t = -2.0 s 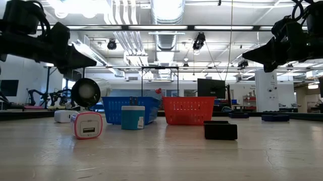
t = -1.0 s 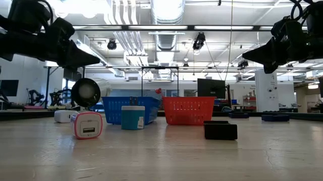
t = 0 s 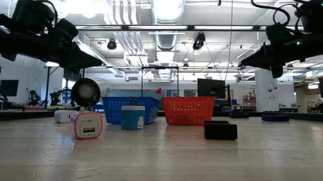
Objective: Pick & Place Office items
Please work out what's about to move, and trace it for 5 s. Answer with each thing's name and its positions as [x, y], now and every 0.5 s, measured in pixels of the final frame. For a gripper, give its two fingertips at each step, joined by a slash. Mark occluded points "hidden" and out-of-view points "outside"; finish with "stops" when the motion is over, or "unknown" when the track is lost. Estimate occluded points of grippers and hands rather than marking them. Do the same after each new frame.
dark blue rectangular eraser: [276, 118] [276, 118] [276, 118] [276, 118] [276, 118] [276, 118] [277, 118] [273, 113] [240, 81] [229, 37] [236, 28]
red plastic basket: [189, 111] [189, 111] [189, 111] [189, 111] [189, 111] [179, 111] [175, 111] stops
blue plastic basket: [131, 110] [131, 110] [131, 110] [131, 110] [131, 110] [127, 110] [124, 110] stops
robot's right gripper: [242, 64]/[242, 64] [238, 73]/[238, 73] [265, 90]/[265, 90] [273, 90]/[273, 90] [284, 101]/[276, 102] [282, 115]/[267, 113] [288, 123]/[277, 122] [278, 113]/[272, 112] [243, 82]/[239, 83] [227, 31]/[224, 35] [237, 30]/[234, 33]

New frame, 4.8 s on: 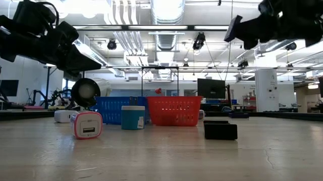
dark blue rectangular eraser: [233, 29] [240, 27] [249, 25] [251, 28] [247, 31] [242, 33] [239, 31] [233, 32] [225, 30] [217, 33] [216, 30]
robot's left gripper: [100, 67]/[100, 66] [100, 69]/[99, 68] [99, 71]/[99, 70] [101, 66]/[101, 66] [110, 39]/[109, 39] [153, 13]/[155, 6] [198, 20]/[204, 13] [218, 21]/[225, 14] [218, 24]/[226, 17] [217, 28]/[225, 21] [207, 36]/[213, 31]
robot's right gripper: [233, 28]/[230, 31] [240, 26]/[236, 30] [250, 24]/[246, 28] [251, 27]/[247, 31] [248, 29]/[244, 33] [241, 32]/[237, 36] [240, 30]/[236, 33] [231, 31]/[229, 35] [223, 29]/[221, 33] [216, 32]/[214, 35] [216, 29]/[215, 32]

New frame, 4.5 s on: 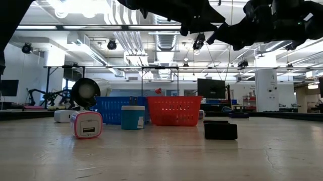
dark blue rectangular eraser: [217, 33] [216, 30] [215, 28] [213, 26] [209, 29] [209, 28] [187, 21] [149, 10] [111, 2] [84, 3] [78, 8]
robot's left gripper: [217, 28]/[225, 21] [207, 36]/[213, 31] [207, 36]/[213, 33] [208, 37]/[213, 33] [208, 37]/[211, 36] [208, 37]/[211, 35] [203, 30]/[205, 28] [166, 11]/[167, 6] [118, 11]/[117, 5] [93, 14]/[90, 7] [84, 16]/[81, 9]
robot's right gripper: [216, 32]/[214, 35] [216, 29]/[215, 32] [214, 28]/[212, 30] [212, 26]/[210, 29] [208, 28]/[206, 31] [209, 27]/[206, 31] [217, 17]/[211, 26] [225, 17]/[219, 26] [227, 21]/[222, 28] [241, 22]/[239, 25] [257, 16]/[257, 16]

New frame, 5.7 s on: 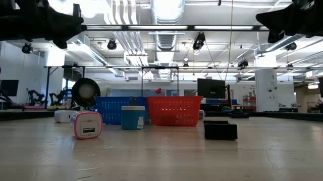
dark blue rectangular eraser: [77, 18] [77, 19] [77, 19] [78, 21] [78, 23] [79, 25] [88, 29] [110, 40] [135, 71] [141, 90] [140, 95]
robot's left gripper: [85, 26]/[83, 21] [86, 27]/[83, 23] [86, 27]/[83, 23] [86, 30]/[83, 27] [86, 33]/[83, 30] [86, 33]/[83, 30] [90, 30]/[87, 25] [116, 50]/[114, 46] [138, 81]/[138, 80] [142, 101]/[142, 100] [140, 106]/[139, 106]
robot's right gripper: [257, 18]/[257, 18] [251, 28]/[251, 28] [251, 28]/[251, 28] [251, 27]/[251, 27] [250, 27]/[250, 27] [249, 29]/[249, 29] stops

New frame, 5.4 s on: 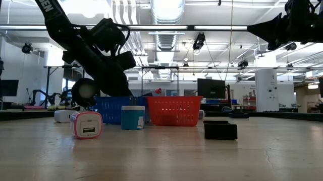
dark blue rectangular eraser: [139, 100] [135, 114] [134, 117] stops
robot's left gripper: [139, 108]/[138, 107] [141, 86]/[141, 83] [115, 43]/[115, 43] [101, 36]/[101, 36] [95, 40]/[95, 40] [92, 51]/[92, 51] [91, 53]/[91, 53] [91, 53]/[91, 53] [91, 54]/[91, 54] [91, 54]/[91, 54] [90, 58]/[90, 58]
robot's right gripper: [247, 29]/[247, 29] [247, 29]/[247, 29] [247, 29]/[247, 29] [247, 29]/[247, 29] [247, 29]/[247, 29] [247, 29]/[247, 29] [247, 29]/[247, 29] [247, 29]/[247, 29] [247, 30]/[247, 30] [242, 38]/[242, 38] [219, 61]/[219, 61]

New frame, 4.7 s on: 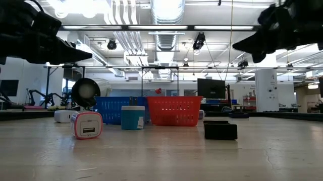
white and purple charger: [198, 115] [198, 115] [198, 115] [198, 115] [198, 113] [196, 93] [198, 40] [224, 28] [236, 23] [246, 18] [254, 14]
robot's left gripper: [91, 56]/[91, 56] [90, 58]/[90, 58] [90, 61]/[90, 61] stops
robot's right gripper: [233, 47]/[233, 48] [207, 63]/[207, 63] [204, 87]/[197, 87] [202, 107]/[194, 105] [204, 121]/[198, 120] [201, 98]/[197, 99] [196, 33]/[193, 37] [221, 34]/[219, 37] [233, 20]/[230, 24] [244, 12]/[240, 17] [251, 15]/[247, 18]

